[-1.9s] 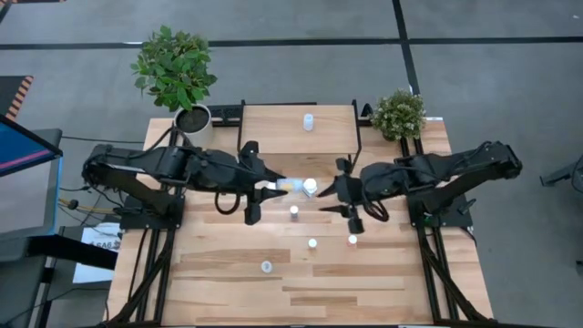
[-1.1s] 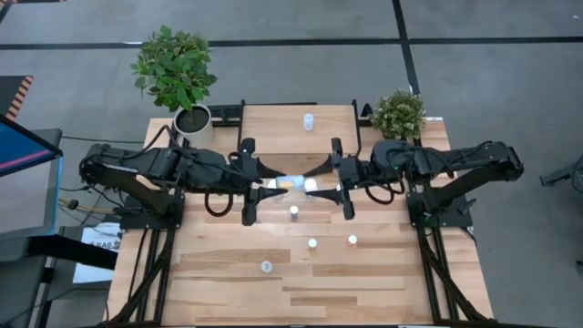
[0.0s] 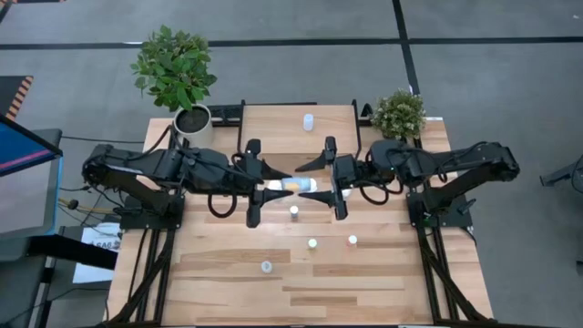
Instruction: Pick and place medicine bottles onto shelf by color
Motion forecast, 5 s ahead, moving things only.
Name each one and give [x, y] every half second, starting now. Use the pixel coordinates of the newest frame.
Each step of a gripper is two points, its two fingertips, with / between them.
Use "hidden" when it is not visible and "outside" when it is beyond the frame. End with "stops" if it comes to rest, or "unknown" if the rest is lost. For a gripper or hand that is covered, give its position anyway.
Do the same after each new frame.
small white bottle with orange label: [296, 184] [305, 177] [315, 169] [326, 158] [344, 130] hidden hidden hidden hidden [339, 139] [339, 139]
robot's left gripper: [292, 180]/[292, 189] [292, 179]/[293, 189] [283, 172]/[285, 188] [262, 173]/[266, 189] [273, 183]/[277, 199] [272, 183]/[276, 199] [272, 183]/[276, 198] [272, 182]/[276, 198] [272, 182]/[276, 198] [271, 162]/[277, 177] [295, 139]/[298, 143]
robot's right gripper: [299, 194]/[296, 170] [299, 191]/[296, 174] [302, 188]/[300, 177] [327, 159]/[329, 151] [342, 138]/[346, 132] [340, 146]/[343, 140] [339, 148]/[343, 141] [339, 146]/[345, 135] [329, 132]/[336, 120] [312, 121]/[319, 109] [365, 149]/[366, 138]

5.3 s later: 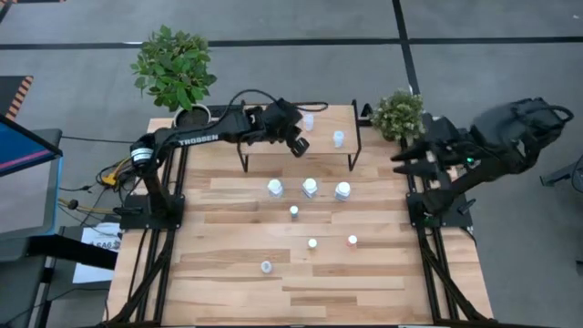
small white medicine bottle: [309, 122] [309, 122] [315, 124] [321, 126] [324, 127] [324, 127] [328, 129] stops
robot's left gripper: [300, 129]/[300, 129] [295, 122]/[295, 122] [304, 120]/[304, 120] [314, 125]/[314, 125] [320, 130]/[320, 130] [314, 121]/[314, 121] [321, 127]/[321, 127] [328, 124]/[328, 124] [307, 134]/[307, 134] [270, 186]/[272, 190] [264, 227]/[269, 243]
robot's right gripper: [393, 170]/[391, 160] [404, 177]/[402, 168] [405, 177]/[403, 168] [405, 178]/[403, 168] [405, 178]/[403, 168] [406, 178]/[405, 169] [406, 178]/[405, 169] [406, 178]/[405, 169] [405, 179]/[403, 170] [384, 192]/[383, 182] [380, 181]/[380, 171]

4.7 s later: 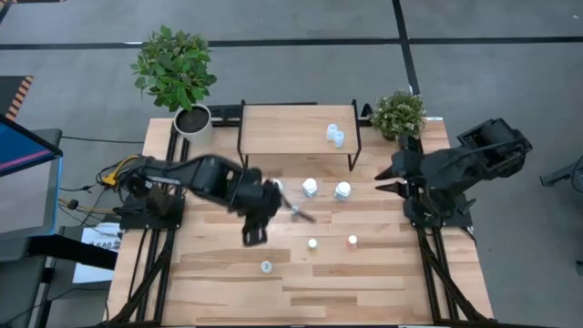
robot's left gripper: [266, 209]/[267, 220] [263, 248]/[268, 262] [256, 265]/[260, 278] [258, 257]/[261, 270] [269, 258]/[270, 271] [274, 257]/[275, 270] [273, 260]/[274, 272] [284, 252]/[285, 259] [311, 162]/[314, 168] [314, 138]/[318, 143] [318, 136]/[322, 141]
robot's right gripper: [376, 189]/[376, 180] [388, 179]/[387, 169] [396, 185]/[395, 176] [398, 190]/[397, 181] stops

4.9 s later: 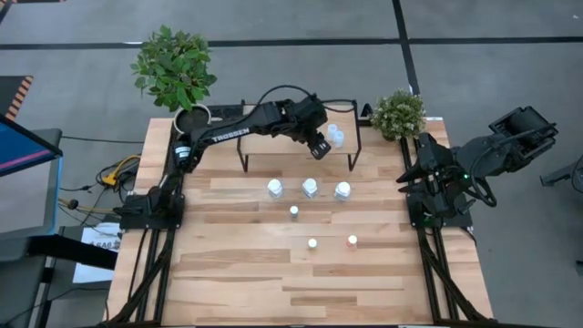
robot's left gripper: [318, 135]/[322, 140] [318, 136]/[322, 141] [320, 133]/[325, 140] [321, 133]/[325, 141] [321, 128]/[327, 140] [320, 105]/[327, 118] [301, 124]/[302, 125] [309, 129]/[309, 129] [315, 134]/[315, 134] [320, 134]/[320, 134] [313, 130]/[313, 130]

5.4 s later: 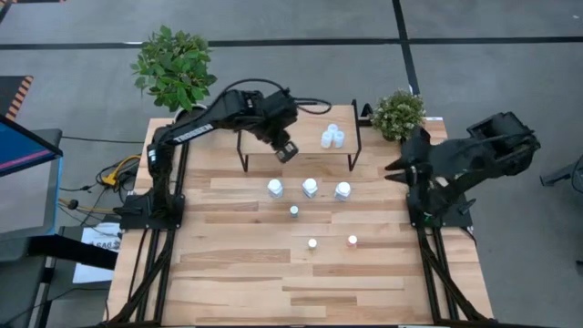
large square white medicine bottle: [343, 191] [343, 191] [343, 191] [343, 191] hidden hidden hidden hidden [294, 138] [300, 127] [306, 116]
robot's left gripper: [284, 138]/[286, 141] [256, 145]/[260, 156] [222, 159]/[224, 171] [217, 167]/[219, 178] [217, 168]/[219, 179] [217, 168]/[219, 179] [217, 168]/[219, 179] [217, 168]/[219, 179] [217, 168]/[219, 179] [219, 167]/[220, 178] [221, 165]/[223, 177]
robot's right gripper: [384, 178]/[385, 169] [357, 175]/[362, 160] [361, 198]/[366, 182] [345, 201]/[351, 187] [346, 202]/[351, 187] [341, 199]/[348, 185] [339, 197]/[345, 186] [331, 194]/[334, 187] [300, 138]/[304, 131] [297, 108]/[301, 101] [308, 116]/[310, 108]

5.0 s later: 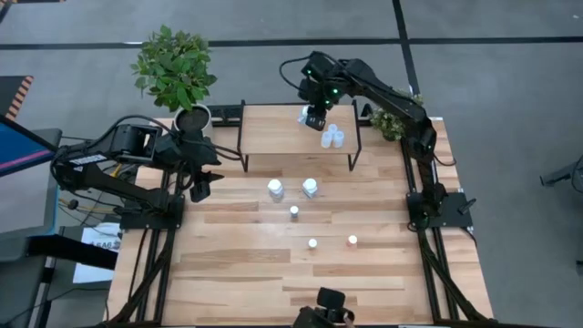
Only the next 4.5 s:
robot's right gripper: [308, 116]/[310, 108] [308, 122]/[311, 112] [307, 122]/[310, 110] [306, 116]/[313, 105] [334, 164]/[337, 150] [331, 193]/[336, 181] [309, 191]/[320, 183] [300, 187]/[310, 180] [300, 189]/[310, 181] [306, 190]/[318, 182]

